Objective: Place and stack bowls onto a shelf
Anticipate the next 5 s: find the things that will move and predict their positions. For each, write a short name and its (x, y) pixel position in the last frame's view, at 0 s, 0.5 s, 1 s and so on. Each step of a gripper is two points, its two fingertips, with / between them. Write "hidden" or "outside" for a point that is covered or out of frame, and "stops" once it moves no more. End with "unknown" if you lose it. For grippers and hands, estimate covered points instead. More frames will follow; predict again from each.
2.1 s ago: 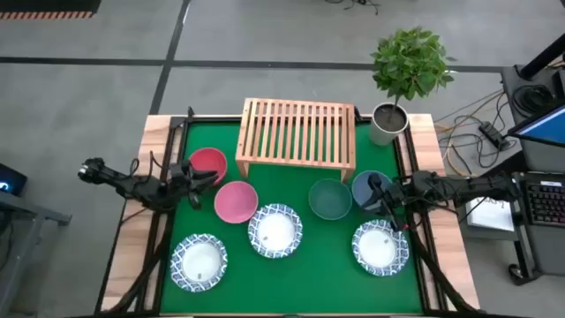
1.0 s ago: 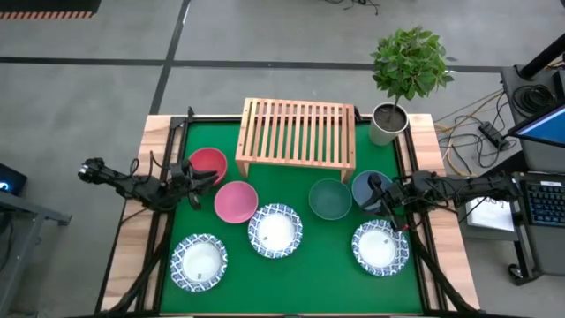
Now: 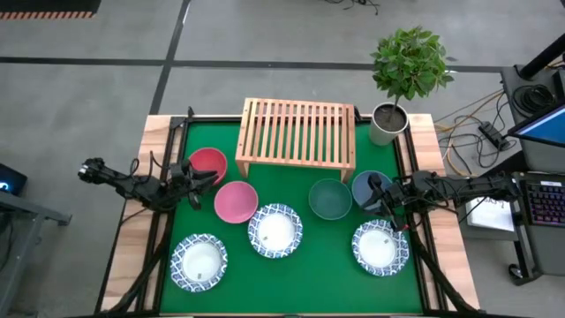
robot's left gripper: (217, 172)/(218, 176) (217, 172)/(218, 176) (217, 172)/(218, 176) (217, 172)/(218, 176) (217, 172)/(218, 176) (217, 172)/(218, 176) (213, 167)/(214, 170) (211, 167)/(210, 169) (215, 166)/(214, 169) (243, 185)/(244, 188) (262, 222)/(263, 227)
robot's right gripper: (358, 215)/(356, 212) (358, 215)/(356, 212) (358, 215)/(356, 212) (358, 215)/(356, 212) (354, 206)/(353, 203) (356, 208)/(354, 205) (356, 187)/(355, 183) (359, 180)/(359, 176) (350, 181)/(349, 177) stops

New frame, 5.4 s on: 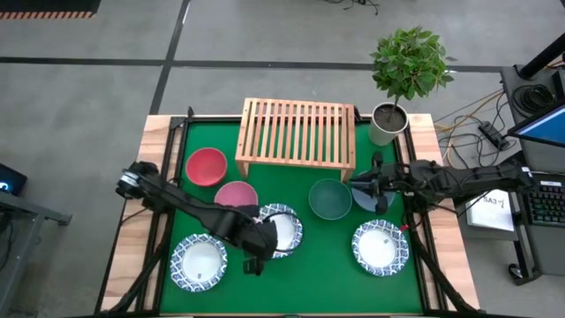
pink bowl: (236, 202) (236, 202) (236, 202) (238, 202) (252, 198) (268, 164) (268, 126) (266, 119) (271, 119) stops
robot's left gripper: (261, 239)/(261, 244) (248, 226)/(248, 236) (241, 219)/(240, 228) (239, 223)/(239, 223) (246, 229)/(246, 229) (272, 186)/(272, 186) (270, 140)/(270, 140) (267, 141)/(267, 141) (269, 136)/(269, 142) (263, 130)/(264, 138) (270, 190)/(269, 199)

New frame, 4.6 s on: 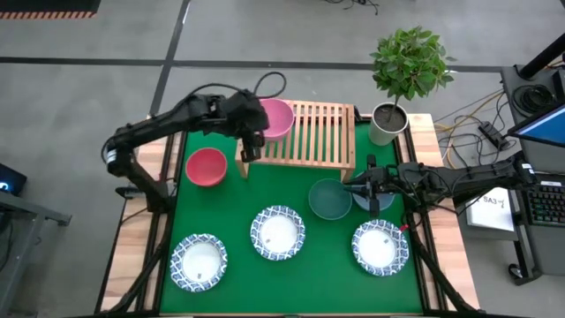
blue-patterned white plate: (278, 233) (278, 233) (278, 233) (278, 233) (278, 233) (278, 233) (279, 232) (281, 225) (283, 218) (307, 170) (326, 141)
robot's left gripper: (263, 131)/(264, 138) (268, 201)/(267, 210) (258, 223)/(257, 232) (254, 224)/(253, 233) (245, 221)/(244, 229) (238, 214)/(237, 222) (237, 212)/(236, 220) stops
robot's right gripper: (343, 187)/(343, 184) (338, 189)/(337, 186) (313, 204)/(313, 201) (293, 210)/(293, 206) (282, 216)/(283, 212) (283, 215)/(285, 205) (284, 216)/(287, 205) (284, 215)/(285, 214) (289, 201)/(289, 201) (337, 138)/(337, 138) (347, 124)/(347, 124)

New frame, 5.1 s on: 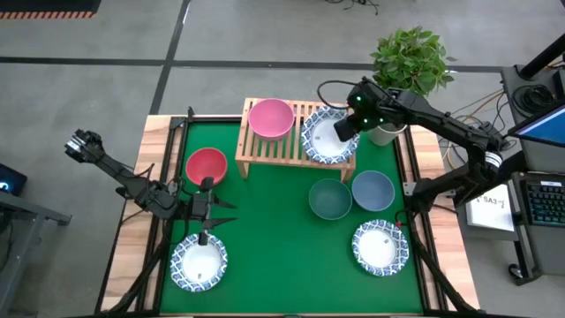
blue-patterned white plate: (330, 135) (307, 187) (276, 225) (268, 221) (269, 219) (270, 217) (270, 216) (271, 217) (274, 220) (278, 223) (286, 218)
robot's left gripper: (238, 209)/(237, 218) (238, 209)/(237, 218) (238, 205)/(238, 214) (238, 205)/(238, 214) (237, 202)/(237, 211) (237, 202)/(237, 211) (237, 202)/(237, 211) (237, 202)/(237, 211) (239, 227)/(236, 236) (245, 220)/(244, 229) (252, 219)/(251, 231)
robot's right gripper: (345, 126)/(345, 126) (313, 173)/(313, 173) (283, 206)/(283, 206) (278, 201)/(280, 198) (275, 219)/(277, 212) (263, 241)/(264, 234) (262, 242)/(263, 236) (264, 238)/(264, 238) (273, 245)/(273, 244) (281, 243)/(281, 242) (286, 240)/(286, 238)

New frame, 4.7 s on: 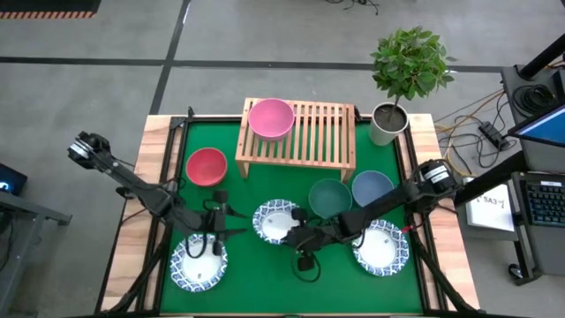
blue-patterned white plate: (279, 222) (288, 216) (288, 216) (288, 216) (285, 212) (278, 213) (275, 215) (298, 224) (322, 164) (328, 137) (325, 128)
robot's left gripper: (249, 219)/(248, 228) (254, 219)/(253, 232) (247, 210)/(247, 222) (237, 207)/(237, 217) stops
robot's right gripper: (280, 243)/(280, 242) (290, 241)/(290, 236) (271, 239)/(273, 230) (266, 231)/(269, 224) (265, 228)/(267, 224) (265, 229)/(265, 228) (266, 223)/(266, 223) (296, 241)/(296, 240) (314, 183)/(314, 183) (318, 146)/(318, 146) (309, 141)/(311, 138)

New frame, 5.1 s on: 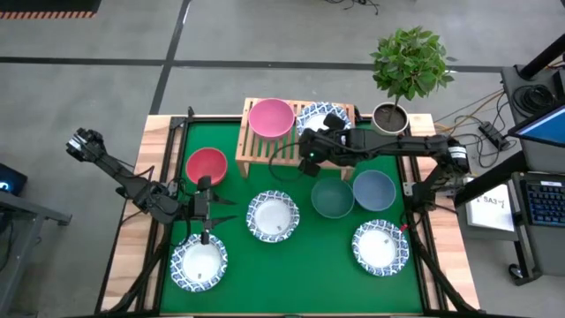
red bowl: (207, 167) (207, 167) (207, 167) (207, 167) (207, 167) (204, 171) (214, 151) (250, 122) (269, 108) stops
robot's left gripper: (237, 205)/(237, 215) (237, 203)/(237, 213) (232, 187)/(235, 194) (210, 180)/(215, 186) (212, 180)/(215, 186) (215, 185)/(215, 185) (218, 178)/(218, 178) (265, 144)/(265, 144) (268, 135)/(268, 135) (273, 131)/(273, 131) (274, 130)/(274, 130)
robot's right gripper: (309, 142)/(311, 138) (310, 161)/(313, 153) (330, 222)/(330, 214) (337, 224)/(336, 216) (336, 225)/(336, 218) (335, 227)/(334, 221) (334, 228)/(334, 225) stops

